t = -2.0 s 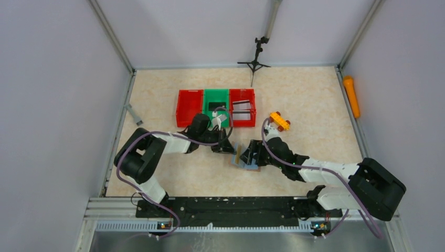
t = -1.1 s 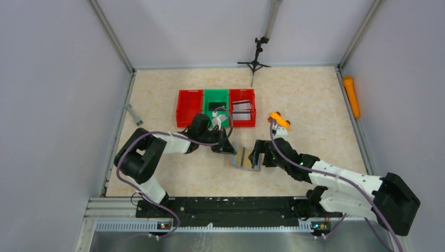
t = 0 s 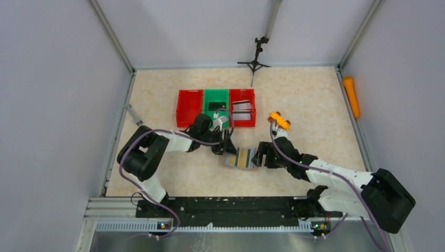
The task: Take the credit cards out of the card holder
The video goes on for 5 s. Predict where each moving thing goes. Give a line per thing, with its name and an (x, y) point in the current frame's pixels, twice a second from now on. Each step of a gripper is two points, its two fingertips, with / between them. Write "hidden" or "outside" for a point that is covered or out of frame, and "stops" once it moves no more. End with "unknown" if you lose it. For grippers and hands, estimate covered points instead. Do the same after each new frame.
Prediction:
blue and brown card holder: (241, 158) (240, 154) (238, 147) (239, 142) (240, 144) (245, 148) (246, 151) (243, 150) (241, 149) stops
gold card with black stripe: (241, 158) (241, 154) (240, 147) (241, 142) (243, 144) (248, 148) (248, 151) (244, 150) stops
robot's left gripper: (234, 155)/(238, 154) (237, 156)/(238, 156) (231, 146)/(232, 146) (233, 142)/(233, 142) (235, 144)/(235, 144) (225, 141)/(230, 140) (237, 151)/(238, 152) (237, 151)/(239, 152) (238, 146)/(239, 146) stops
robot's right gripper: (252, 160)/(265, 160) (250, 156)/(266, 157) (248, 158)/(261, 158) (245, 154)/(256, 153) (251, 147)/(252, 147) (257, 150)/(257, 150) (254, 152)/(254, 152) (251, 153)/(252, 153) (251, 151)/(251, 151) stops

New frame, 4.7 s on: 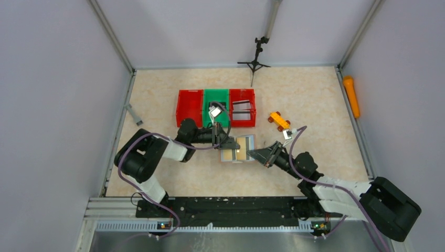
blue and brown card holder: (238, 149) (241, 149) (246, 151) (251, 153) (255, 155) (259, 149) (261, 145) (253, 148) (253, 149) (253, 148) (251, 146)
gold card with black stripe: (241, 148) (241, 148) (240, 147) (239, 146) (235, 143) (213, 119) hidden hidden hidden hidden hidden
gold card with black stripe: (229, 150) (232, 152) (237, 153) (243, 155) (248, 156) (253, 151) (254, 146) (248, 150) (248, 152) (247, 151) (244, 148)
robot's left gripper: (240, 146)/(240, 146) (240, 146)/(240, 146) (239, 145)/(239, 145) (238, 146)/(238, 146) (231, 141)/(231, 141) (211, 120)/(211, 120) (189, 114)/(189, 114) (190, 105)/(190, 105) (189, 104)/(189, 104) (186, 99)/(192, 110) (184, 95)/(202, 106)
robot's right gripper: (248, 151)/(248, 151) (250, 150)/(251, 150) (259, 149)/(259, 149) (256, 152)/(256, 152) (264, 154)/(264, 154) (266, 148)/(266, 148) (266, 144)/(266, 144) (260, 147)/(260, 147) stops

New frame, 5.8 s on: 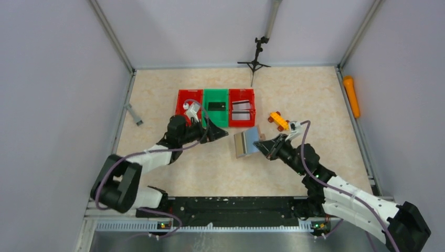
gold card with black stripe: (240, 144) (240, 140) (240, 136) (238, 136) (236, 135) (234, 137) (233, 138) (234, 140) stops
robot's left gripper: (218, 135)/(227, 133) (231, 133)/(232, 134) (232, 136)/(234, 136) (233, 138)/(235, 137) (234, 138)/(234, 138) (234, 140)/(234, 140) (231, 140)/(231, 140) (233, 143)/(234, 143) stops
robot's right gripper: (255, 142)/(255, 142) (261, 137)/(261, 137) (258, 136)/(258, 136) (257, 135)/(257, 135) (256, 136)/(256, 136) (255, 139)/(257, 139) (261, 138)/(266, 137) (247, 143)/(251, 141) (245, 140)/(248, 140) stops

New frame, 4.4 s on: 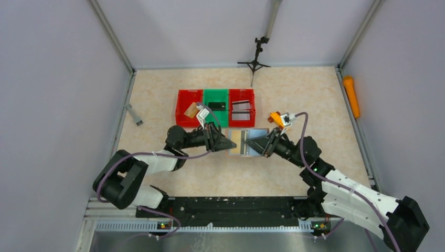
blue and brown card holder: (248, 142) (247, 142) (246, 143) (245, 145) (247, 145) (245, 145) (247, 145) (238, 137) (225, 128) (203, 120) (173, 118)
gold card with black stripe: (237, 142) (237, 142) (237, 143) (238, 145) (241, 145) (243, 145) (243, 145) (247, 140) (252, 133) (239, 125) (207, 113)
robot's left gripper: (236, 144)/(236, 145) (236, 144)/(236, 145) (236, 145)/(236, 145) (238, 147)/(238, 149) (238, 148)/(238, 148) (238, 148)/(238, 149) (238, 148)/(238, 148) (234, 143)/(234, 144) (227, 137)/(227, 137) (199, 125)/(200, 125) (170, 125)/(171, 125)
robot's right gripper: (245, 141)/(246, 140) (244, 141)/(245, 140) (244, 141)/(244, 141) (246, 143)/(246, 143) (250, 142)/(250, 142) (249, 143)/(252, 143) (248, 143)/(248, 143) (259, 140)/(259, 140) (269, 131)/(269, 131) (245, 121)/(245, 121) (205, 112)/(205, 112)

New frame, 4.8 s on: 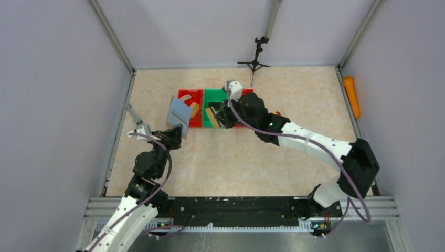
blue and brown card holder: (179, 116) (161, 122) (157, 122) (155, 123) (166, 125) (181, 126) (195, 128) (209, 130) (224, 136) (236, 146) (238, 152)
gold card with black stripe: (213, 117) (192, 104) hidden (188, 107) stops
robot's left gripper: (179, 125)/(180, 124) (163, 130)/(164, 129) (160, 131)/(161, 130) (159, 131)/(160, 130) (160, 132)/(161, 131) (160, 132)/(161, 131) (161, 131)/(162, 130) (190, 131)/(191, 130) (222, 140)/(223, 140) (231, 152)/(232, 152) (232, 155)/(234, 155)
robot's right gripper: (216, 115)/(216, 115) (193, 105)/(193, 105) (189, 99)/(189, 99) (186, 109)/(186, 109) (187, 105)/(187, 105) (188, 107)/(188, 103) (190, 100)/(192, 95) (219, 109)/(224, 105) (245, 136)/(255, 130) (235, 158)/(247, 152) (235, 161)/(246, 157)

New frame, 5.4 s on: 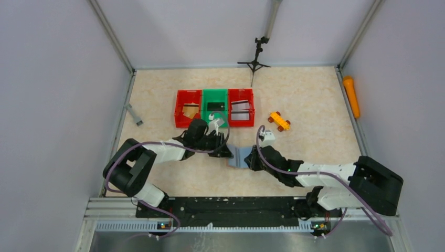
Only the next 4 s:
blue and brown card holder: (241, 157) (241, 158) (242, 160) (244, 160) (245, 160) (245, 161) stops
robot's left gripper: (231, 156)/(233, 156) (234, 156)/(235, 156) (236, 156)/(236, 156) (238, 155)/(238, 156) (239, 156)/(240, 156) (240, 156)/(241, 156) (238, 157)/(239, 157) stops
robot's right gripper: (245, 159)/(247, 159) (243, 161)/(244, 161) (240, 162)/(241, 162) (241, 161)/(242, 161) (242, 160)/(243, 160) (242, 161)/(243, 161) (246, 160)/(247, 160) (243, 159)/(257, 158) (240, 156)/(255, 158)

